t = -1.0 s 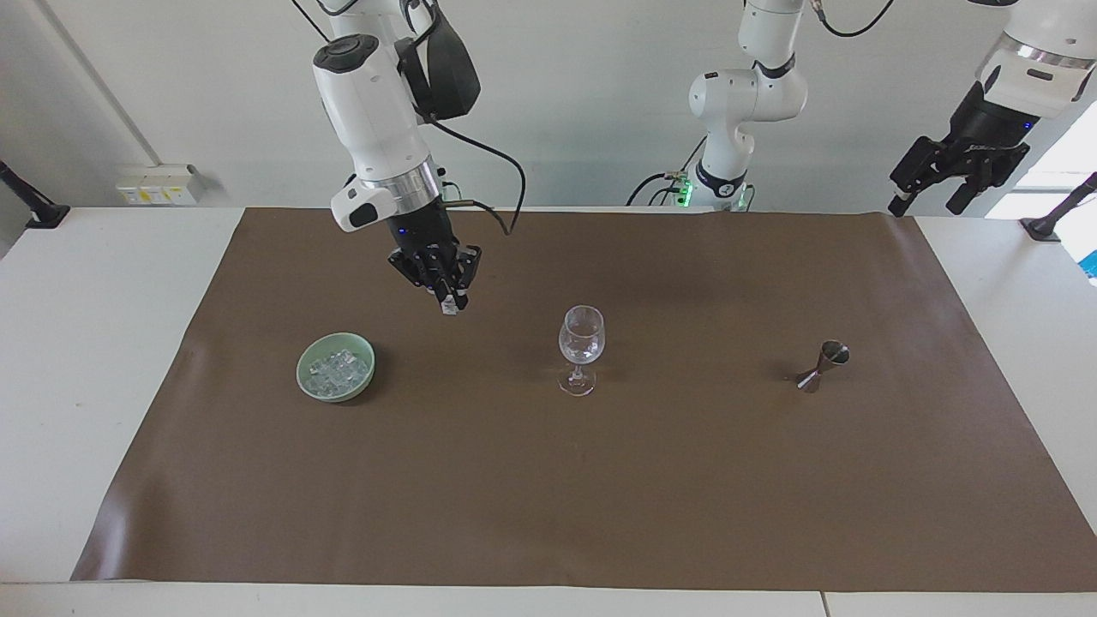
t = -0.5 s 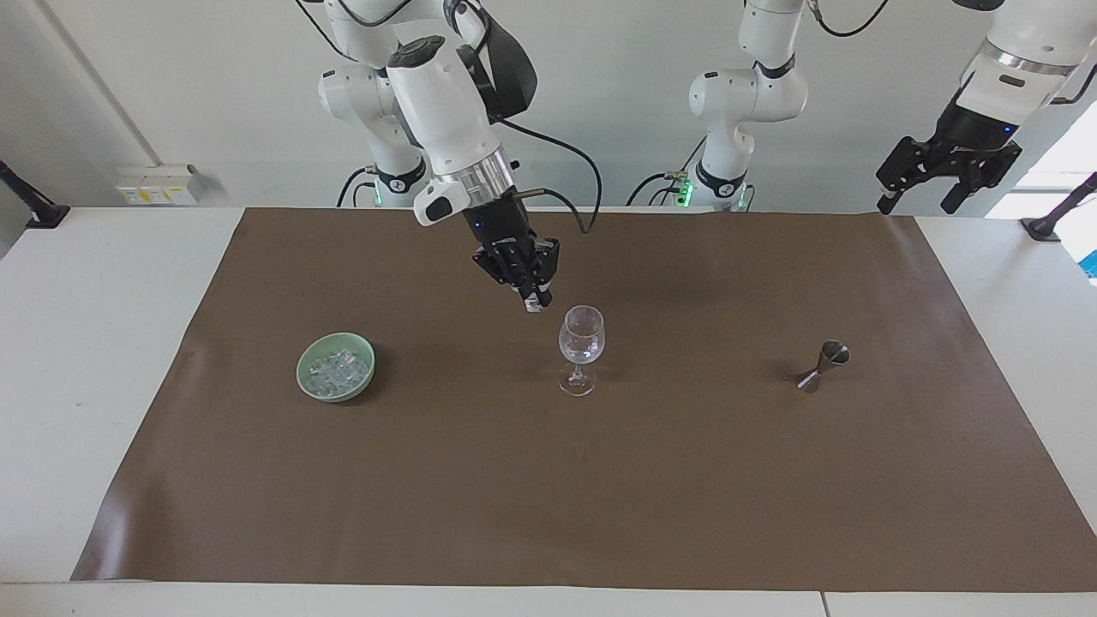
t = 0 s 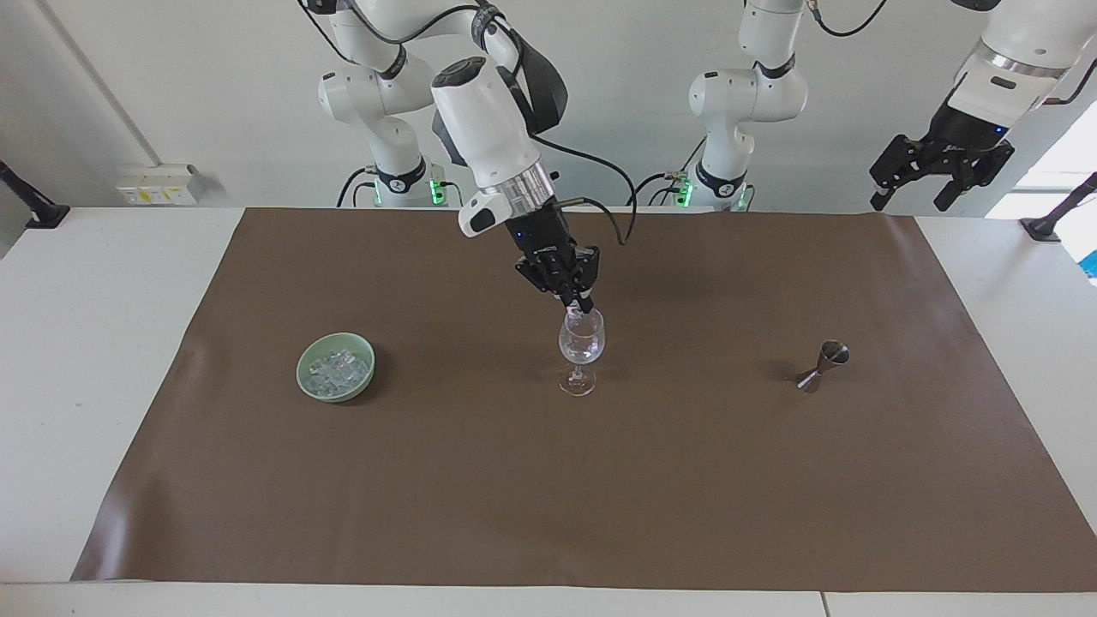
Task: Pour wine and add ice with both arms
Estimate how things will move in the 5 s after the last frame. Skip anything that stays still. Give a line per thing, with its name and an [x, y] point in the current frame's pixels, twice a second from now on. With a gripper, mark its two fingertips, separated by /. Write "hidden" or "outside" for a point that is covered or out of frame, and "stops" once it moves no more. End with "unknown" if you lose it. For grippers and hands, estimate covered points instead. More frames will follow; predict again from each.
clear ice cube: [576, 310] [579, 317] [581, 315] [581, 322] [581, 338] stops
robot's left gripper: [880, 206]/[940, 205] [885, 203]/[944, 202] [866, 201]/[927, 201] [859, 204]/[918, 204] stops
robot's right gripper: [573, 311]/[585, 310] [578, 316]/[590, 317] [579, 316]/[591, 316] [580, 315]/[593, 315] [575, 314]/[598, 315] [558, 308]/[606, 308] [467, 313]/[519, 319] [407, 299]/[460, 307] [326, 286]/[381, 297] [292, 269]/[347, 280] [263, 241]/[320, 249]

